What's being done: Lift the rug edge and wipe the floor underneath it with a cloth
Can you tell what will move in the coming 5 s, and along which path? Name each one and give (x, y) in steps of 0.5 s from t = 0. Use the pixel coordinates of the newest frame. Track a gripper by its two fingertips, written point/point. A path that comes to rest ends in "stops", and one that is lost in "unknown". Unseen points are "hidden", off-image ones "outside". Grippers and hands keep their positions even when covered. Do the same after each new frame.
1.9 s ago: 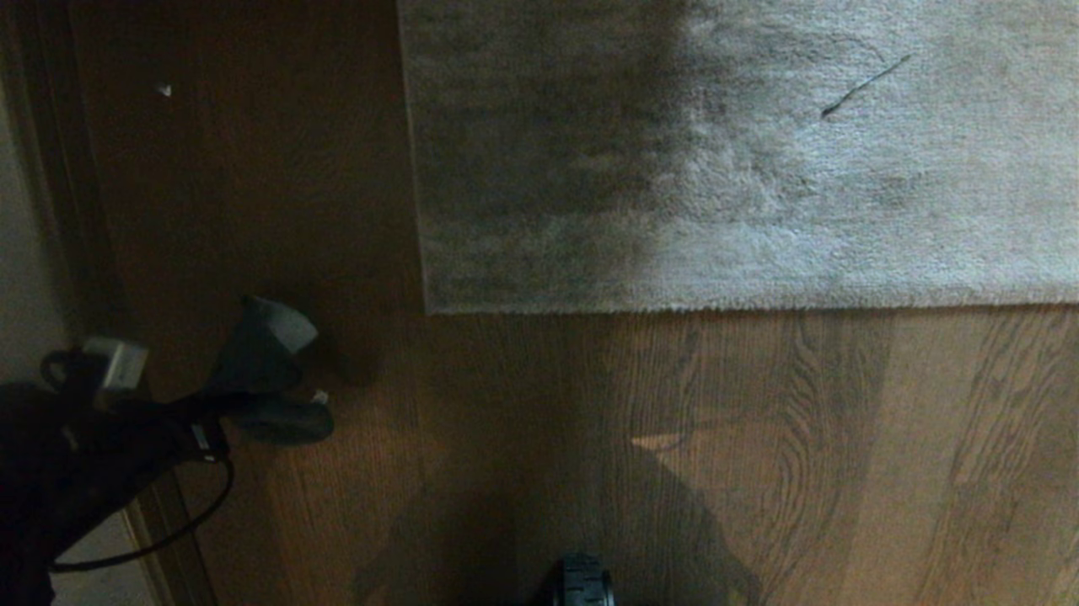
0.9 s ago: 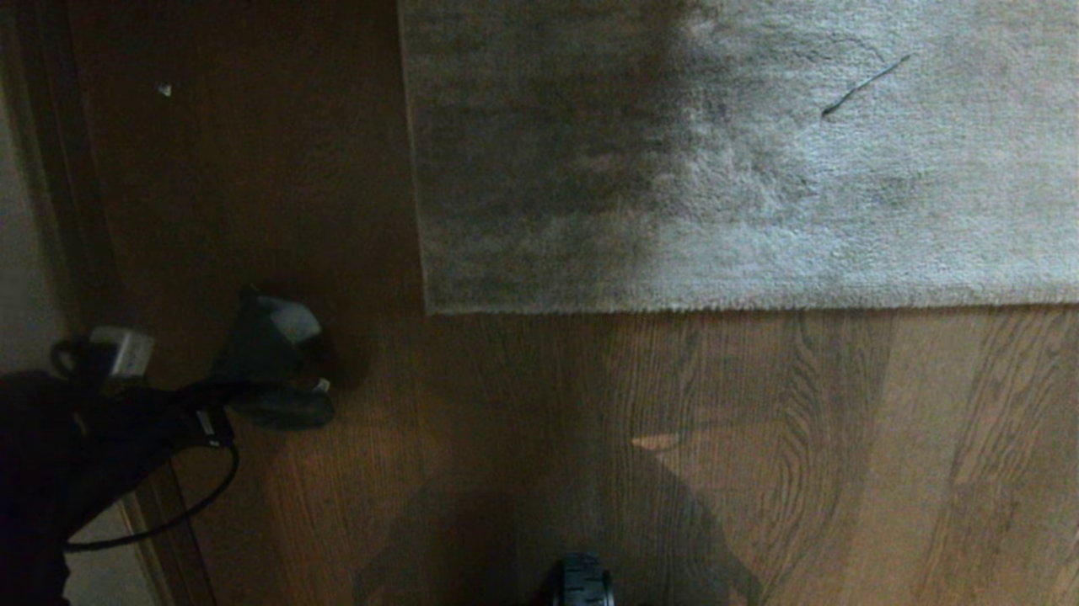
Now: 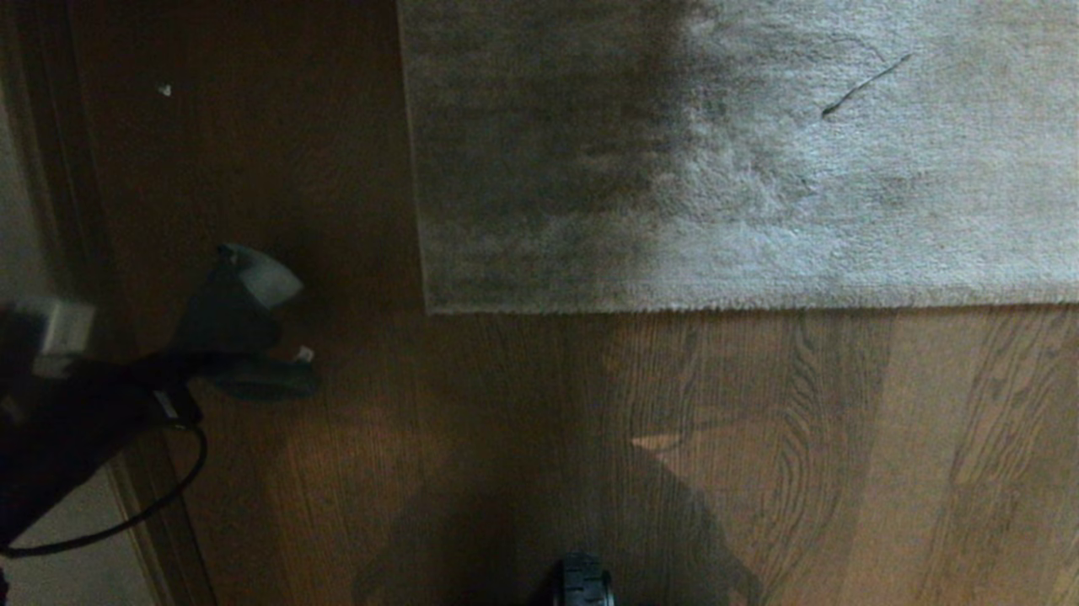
dark gray cloth: (241, 327) (254, 388) (223, 458) (190, 529) (159, 580) (136, 576) (113, 572) (98, 569) stops
robot's left gripper: (220, 331)/(224, 331) (230, 388)/(234, 389) (227, 526)/(231, 526) outside outside outside stops

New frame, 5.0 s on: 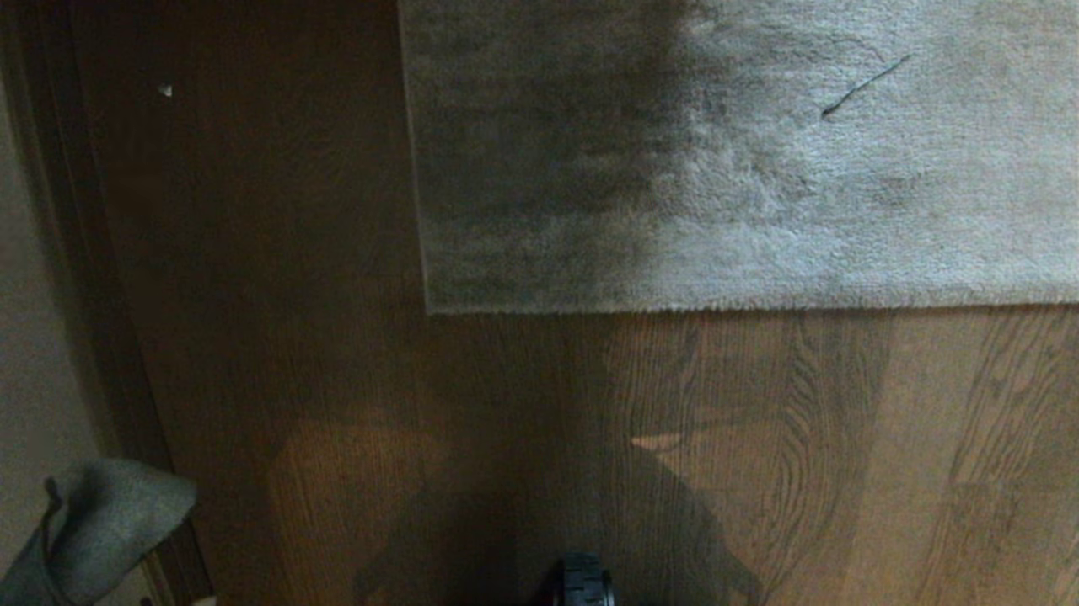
robot's right gripper: outside outside outside outside (1069, 531)/(1072, 530) (862, 422)/(864, 421) (741, 404)/(743, 405) (680, 398)/(704, 405) (658, 376)/(715, 395) (642, 364)/(708, 386) (622, 375)/(692, 396)

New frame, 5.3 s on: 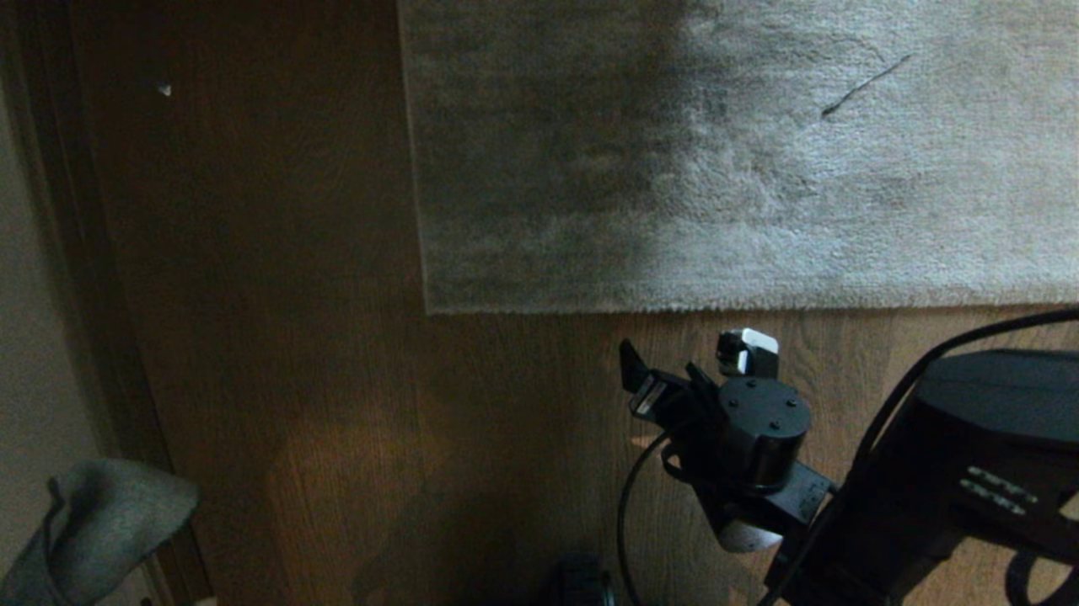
robot's right gripper: (624, 358)/(693, 381) (624, 321)/(693, 345) (617, 311)/(685, 336) (611, 309)/(678, 332) (608, 303)/(675, 328) (614, 296)/(679, 322) (617, 293)/(682, 319) (619, 285)/(685, 310) (624, 267)/(690, 295) (622, 249)/(690, 279) (594, 238)/(665, 270)

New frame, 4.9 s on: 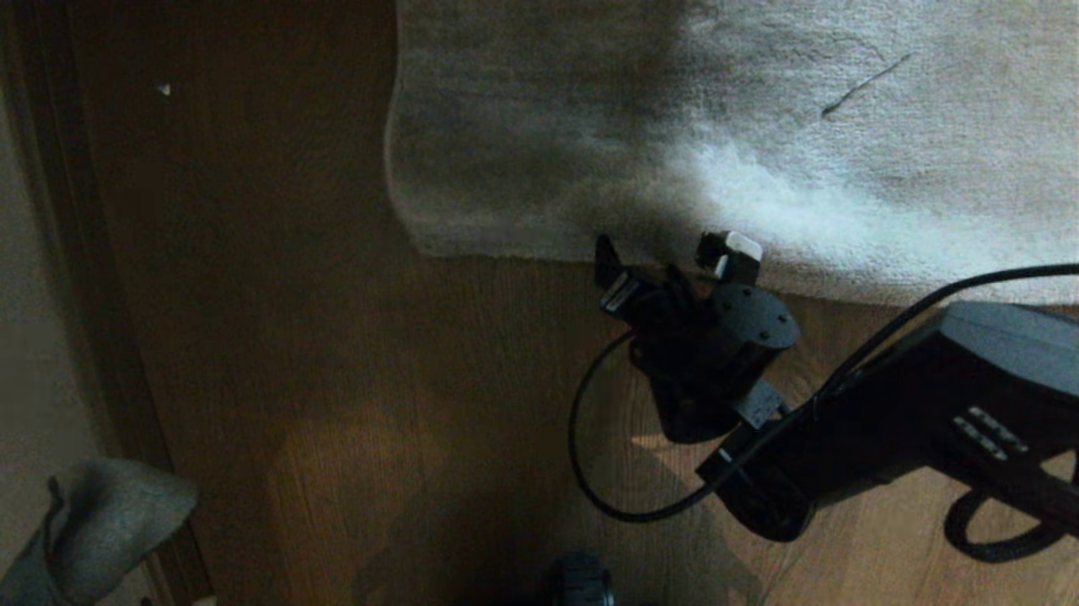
robot's right gripper: (598, 243)/(670, 274) (580, 228)/(653, 261) (551, 272)/(627, 298) (521, 351)/(598, 367) (557, 345)/(627, 363) (570, 328)/(637, 347) (573, 306)/(639, 328) (577, 282)/(642, 306) (587, 262)/(652, 288) (590, 221)/(657, 250) (593, 187)/(661, 222)

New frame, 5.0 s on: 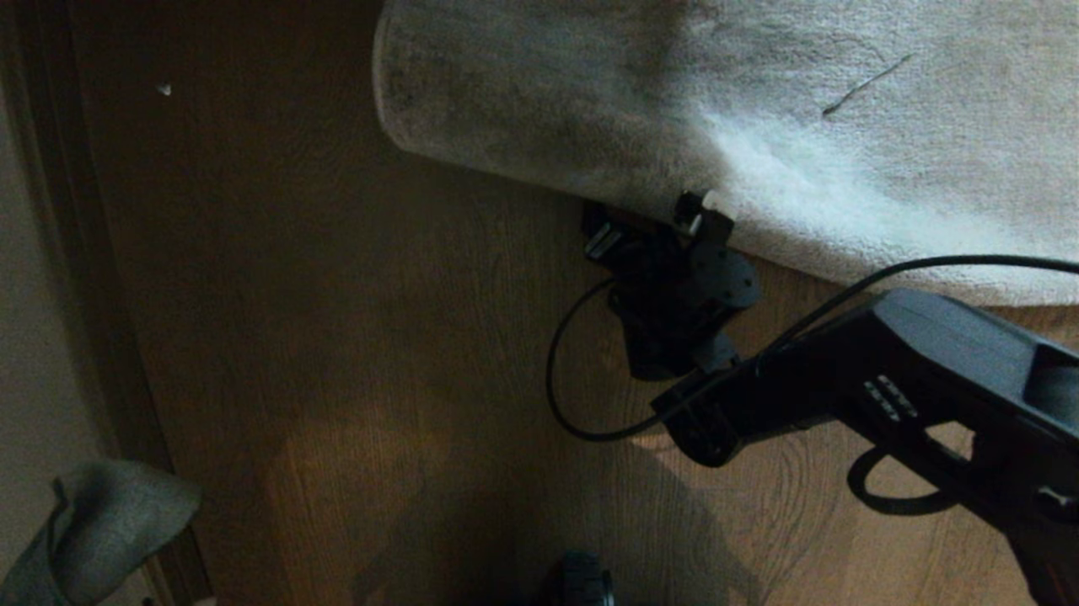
light gray rug: (762, 125) (770, 120) (767, 120) (767, 120) (757, 128) (759, 130) (780, 123) (786, 117) stops
robot's right gripper: (593, 187)/(661, 222) (587, 154)/(656, 192) (525, 138)/(598, 175) (505, 129)/(579, 172) (492, 177)/(563, 215) (533, 209)/(598, 235) (573, 157)/(636, 193) (568, 87)/(628, 146) (549, 29)/(607, 111) (538, 63)/(601, 137) (547, 70)/(612, 145)

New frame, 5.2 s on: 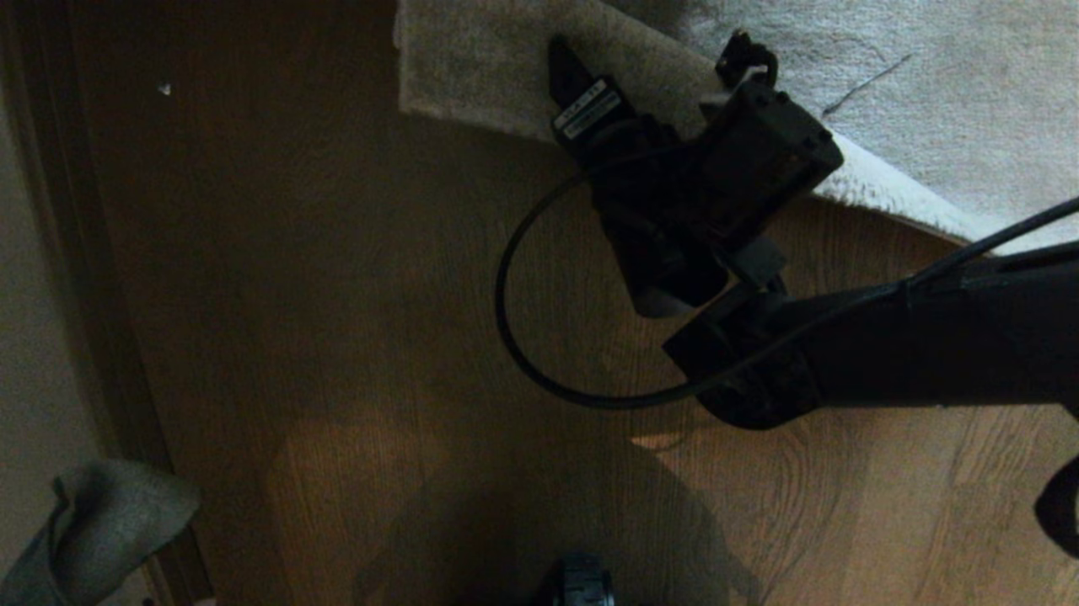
light gray rug: (782, 111) (781, 111) (779, 111) (774, 113) (774, 114) (772, 113) (775, 113) (779, 114) (788, 116) (825, 118) (843, 121)
robot's right gripper: (546, 50)/(614, 130) (540, 55)/(617, 131) (546, 71)/(624, 143) (525, 108)/(605, 164) (500, 122)/(586, 166) (480, 107)/(574, 156) (501, 111)/(548, 137) (523, 120)/(541, 130) (566, 82)/(578, 97) (656, 22)/(659, 43) (689, 32)/(690, 55)

